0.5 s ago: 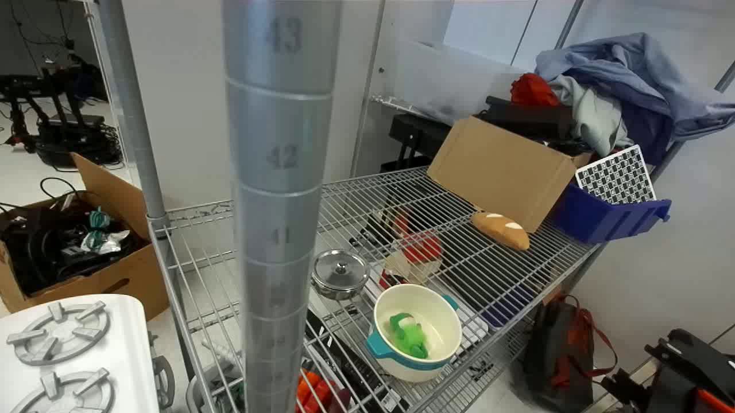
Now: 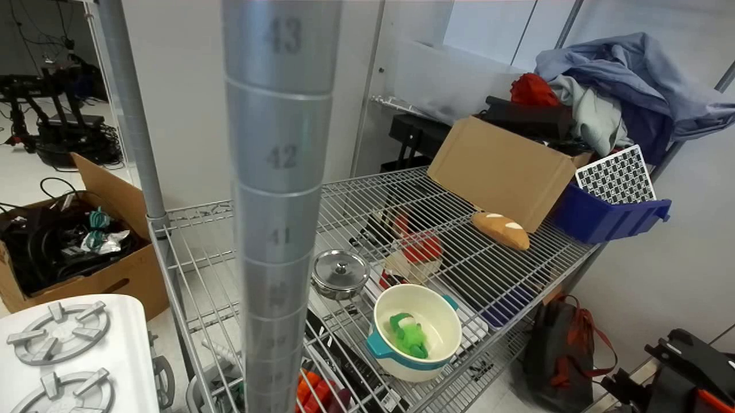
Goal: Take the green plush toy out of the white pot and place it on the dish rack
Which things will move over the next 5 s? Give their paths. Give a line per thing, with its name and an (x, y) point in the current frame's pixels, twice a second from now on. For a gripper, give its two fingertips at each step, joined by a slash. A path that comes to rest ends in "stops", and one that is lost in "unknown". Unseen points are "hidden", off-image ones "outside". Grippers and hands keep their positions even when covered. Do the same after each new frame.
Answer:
gripper: outside outside (616, 278)/(604, 317) (515, 281)/(484, 316) (454, 280)/(411, 306) (429, 297)/(384, 322) (425, 296)/(378, 320) (433, 289)/(385, 310) (450, 279)/(401, 301) (452, 300)/(422, 314) (449, 312)/(409, 333)

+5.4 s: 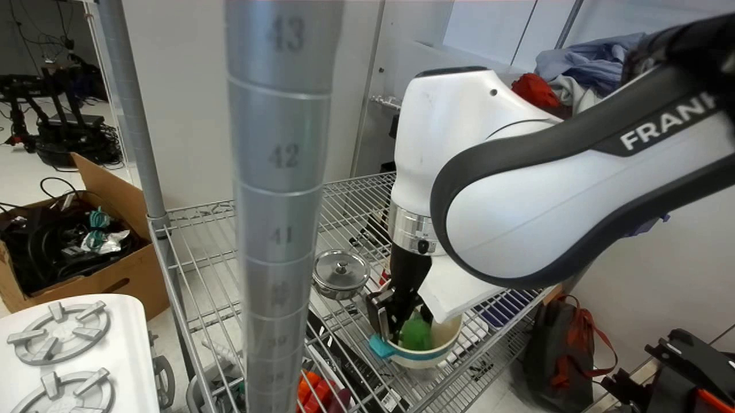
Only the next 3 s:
green plush toy: (413, 332) (393, 338) (402, 340) (430, 321) (475, 247) (515, 240) (496, 265)
gripper: (425, 326)/(394, 343) (391, 337)/(382, 342) (399, 342)/(392, 346) (419, 318)/(412, 322) (470, 244)/(464, 246) (514, 240)/(509, 242) (495, 264)/(488, 266)

